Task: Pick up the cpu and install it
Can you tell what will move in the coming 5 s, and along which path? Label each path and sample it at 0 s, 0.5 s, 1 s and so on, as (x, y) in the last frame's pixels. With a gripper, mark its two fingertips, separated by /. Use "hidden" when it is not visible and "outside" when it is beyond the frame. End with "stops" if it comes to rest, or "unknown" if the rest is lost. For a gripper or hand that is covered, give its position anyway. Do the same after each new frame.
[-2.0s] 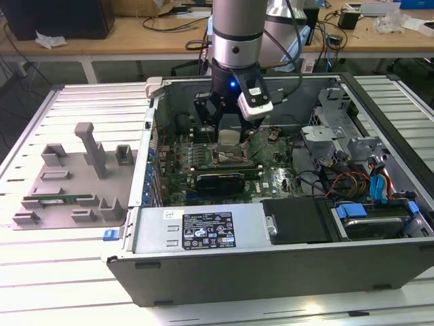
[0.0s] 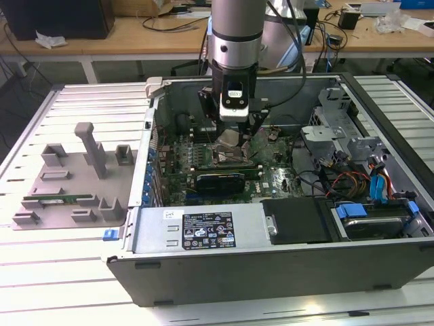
gripper: (240, 146)/(222, 138) (240, 147)/(223, 137) (240, 148)/(224, 137) (239, 149)/(225, 137) (238, 150)/(227, 137) (237, 152)/(228, 138) (237, 153)/(230, 138) (236, 154)/(231, 139) stops

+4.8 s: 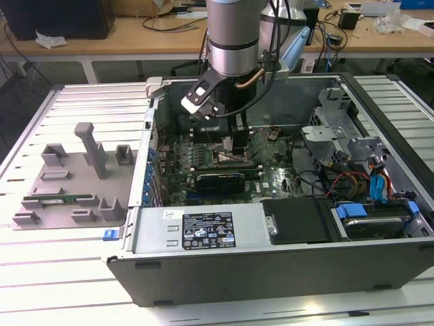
gripper: (237, 155)/(234, 140) (236, 153)/(233, 138) (235, 153)/(232, 139) (234, 155)/(232, 141) (234, 155)/(231, 141) (233, 156)/(230, 142) (232, 157)/(230, 142) (232, 156)/(229, 142) (231, 158)/(228, 144) (230, 160)/(228, 146) (230, 162)/(228, 148)

